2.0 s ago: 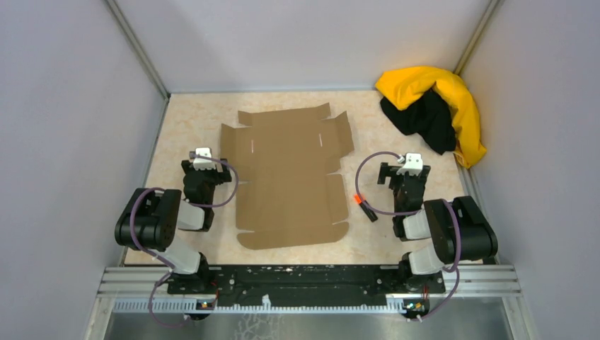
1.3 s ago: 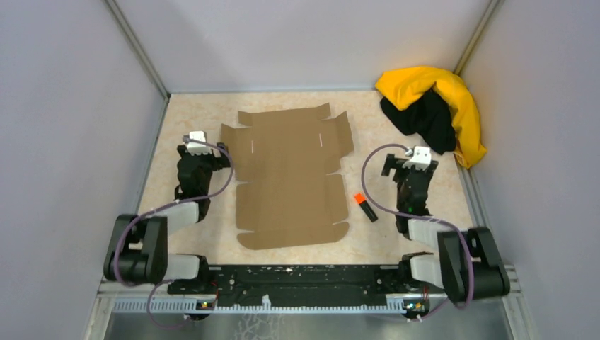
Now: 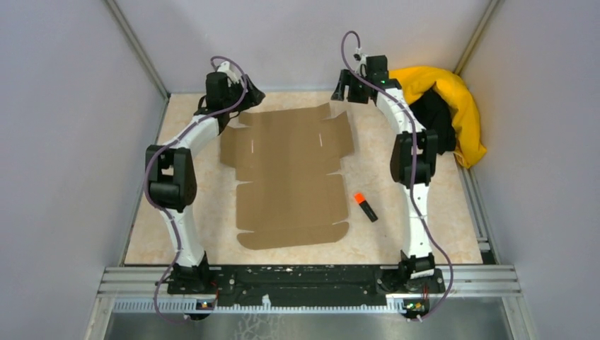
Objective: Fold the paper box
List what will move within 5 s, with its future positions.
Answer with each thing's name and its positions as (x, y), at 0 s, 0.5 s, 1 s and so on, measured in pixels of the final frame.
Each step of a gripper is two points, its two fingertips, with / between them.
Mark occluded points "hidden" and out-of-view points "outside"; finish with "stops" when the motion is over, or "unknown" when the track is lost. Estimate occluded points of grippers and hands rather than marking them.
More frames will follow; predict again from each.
brown cardboard box blank: (289, 177) (289, 177) (289, 177) (280, 182) (269, 189) (269, 189) (269, 189) (271, 190) (275, 194) stops
robot's left gripper: (249, 99)/(263, 94) (237, 101)/(253, 97) (241, 117)/(256, 113) (247, 125)/(255, 123) (247, 126)/(258, 123) (224, 109)/(225, 109) (225, 125)/(225, 125) (231, 126)/(231, 126) (240, 125)/(240, 125) (237, 125)/(238, 124) (242, 121)/(242, 121)
robot's right gripper: (332, 99)/(347, 101) (324, 104)/(338, 106) (321, 109)/(332, 111) (321, 119)/(324, 120) (317, 126)/(331, 127) (330, 106)/(343, 107) (329, 116)/(331, 116) (325, 122)/(327, 123) (321, 127)/(322, 127) (336, 135)/(338, 135) (332, 130)/(333, 130)

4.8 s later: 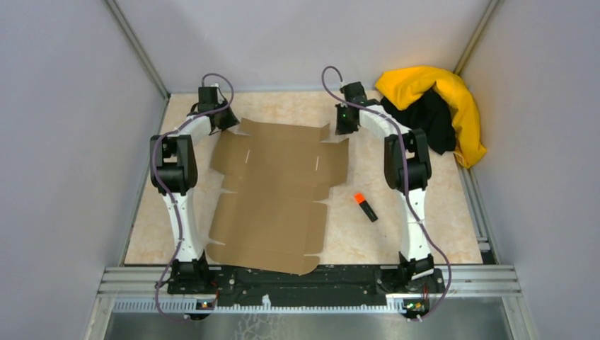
robot's left gripper: (237, 122)/(239, 122) (247, 126)/(247, 125) (257, 128)/(257, 128) (260, 126)/(261, 126) (244, 124)/(260, 117) (244, 102)/(259, 97) (255, 114)/(255, 114) (251, 110)/(251, 110) (256, 120)/(256, 120) (268, 122)/(268, 122) (276, 126)/(276, 126)
robot's right gripper: (336, 134)/(338, 134) (326, 130)/(326, 130) (317, 127)/(317, 127) (315, 135)/(315, 135) (330, 116)/(345, 124) (352, 125)/(359, 128) (353, 130)/(353, 130) (342, 137)/(342, 137) (332, 131)/(332, 131) (326, 133)/(326, 133) (323, 137)/(324, 137)

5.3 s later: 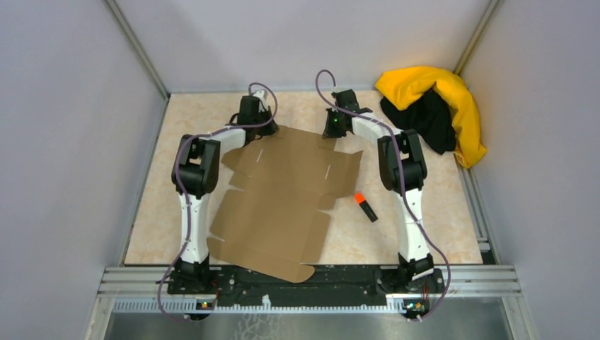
brown cardboard box blank: (280, 200) (290, 195) (292, 194) (292, 194) (292, 194) (292, 194) (292, 194) (292, 194) (291, 193) (287, 188) (282, 181)
robot's left gripper: (278, 129)/(278, 129) (271, 126)/(271, 126) (247, 108)/(260, 105) (240, 144)/(251, 141) (236, 169)/(236, 169) (231, 182)/(231, 182) (237, 184)/(237, 184) (242, 178)/(242, 178) (258, 177)/(258, 177) (264, 177)/(264, 177) (264, 172)/(272, 170)
robot's right gripper: (323, 138)/(323, 138) (317, 127)/(317, 127) (320, 117)/(327, 117) (348, 160)/(351, 160) (354, 184)/(355, 184) (351, 183)/(351, 183) (343, 186)/(344, 186) (335, 182)/(336, 182) (329, 184)/(329, 184) (321, 182)/(321, 182) (314, 174)/(319, 173)

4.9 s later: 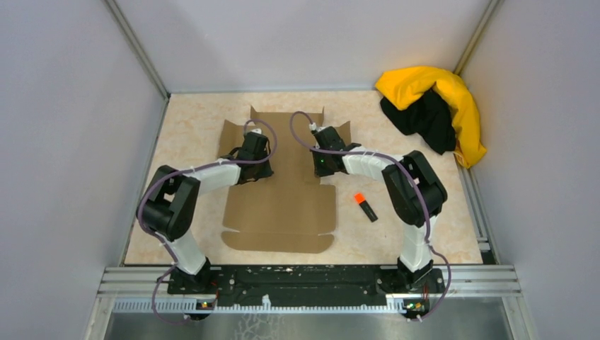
brown cardboard box blank: (282, 181) (282, 181) (282, 181) (282, 181) (283, 180) (292, 168) (291, 160) (284, 160) (281, 166) (279, 171) (278, 184)
robot's left gripper: (267, 172)/(270, 171) (251, 148)/(275, 144) (258, 187)/(282, 186) (261, 202)/(284, 202) (261, 201)/(285, 201) (266, 191)/(290, 190) (262, 174)/(284, 169) (255, 167)/(277, 163) (257, 175)/(278, 171) (259, 163)/(279, 160) (263, 140)/(284, 138)
robot's right gripper: (315, 174)/(317, 174) (323, 138)/(341, 135) (328, 113)/(345, 111) (318, 109)/(334, 107) (324, 116)/(324, 116) (343, 122)/(343, 122) (347, 118)/(347, 118) (335, 137)/(335, 137) (342, 149)/(342, 149) (341, 151)/(341, 151) (335, 154)/(335, 154)

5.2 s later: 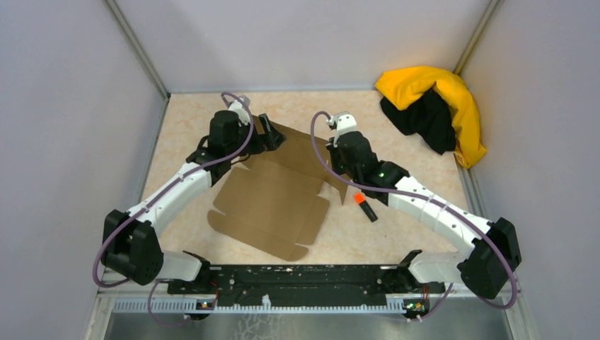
brown cardboard box blank: (277, 188) (279, 199) (274, 215) (271, 217) (269, 220) (263, 219) (255, 215) (252, 212) (255, 210) stops
robot's left gripper: (264, 141)/(285, 137) (266, 135)/(286, 128) (275, 141)/(283, 138) (276, 143)/(281, 141) (265, 154)/(285, 147) (276, 157)/(278, 156) (267, 157)/(268, 156) (259, 154)/(265, 152) (260, 150)/(264, 148) (256, 140)/(278, 133) (267, 145)/(282, 131)
robot's right gripper: (334, 155)/(334, 155) (334, 160)/(334, 159) (336, 167)/(336, 167) (334, 170)/(334, 170) (331, 174)/(331, 174) (328, 180)/(328, 180) (335, 168)/(351, 162) (336, 187)/(350, 181) (326, 184)/(340, 176) (334, 149)/(350, 144) (317, 143)/(327, 138)

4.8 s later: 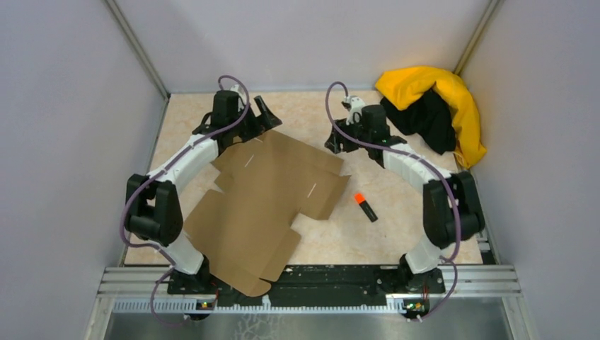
robot's left gripper: (262, 132)/(281, 122) (276, 148)/(287, 132) (271, 113)/(294, 114) (268, 141)/(287, 139) (269, 142)/(284, 132) (268, 148)/(283, 137) (272, 155)/(285, 141) (271, 155)/(283, 141) (270, 153)/(281, 140) (276, 144)/(276, 143) (272, 148)/(278, 141)
robot's right gripper: (326, 144)/(338, 140) (314, 144)/(323, 138) (312, 147)/(321, 142) (312, 154)/(319, 150) (311, 157)/(315, 154) (309, 157)/(309, 157) (304, 161)/(304, 161) (302, 155)/(302, 155) (298, 158)/(298, 158) stops

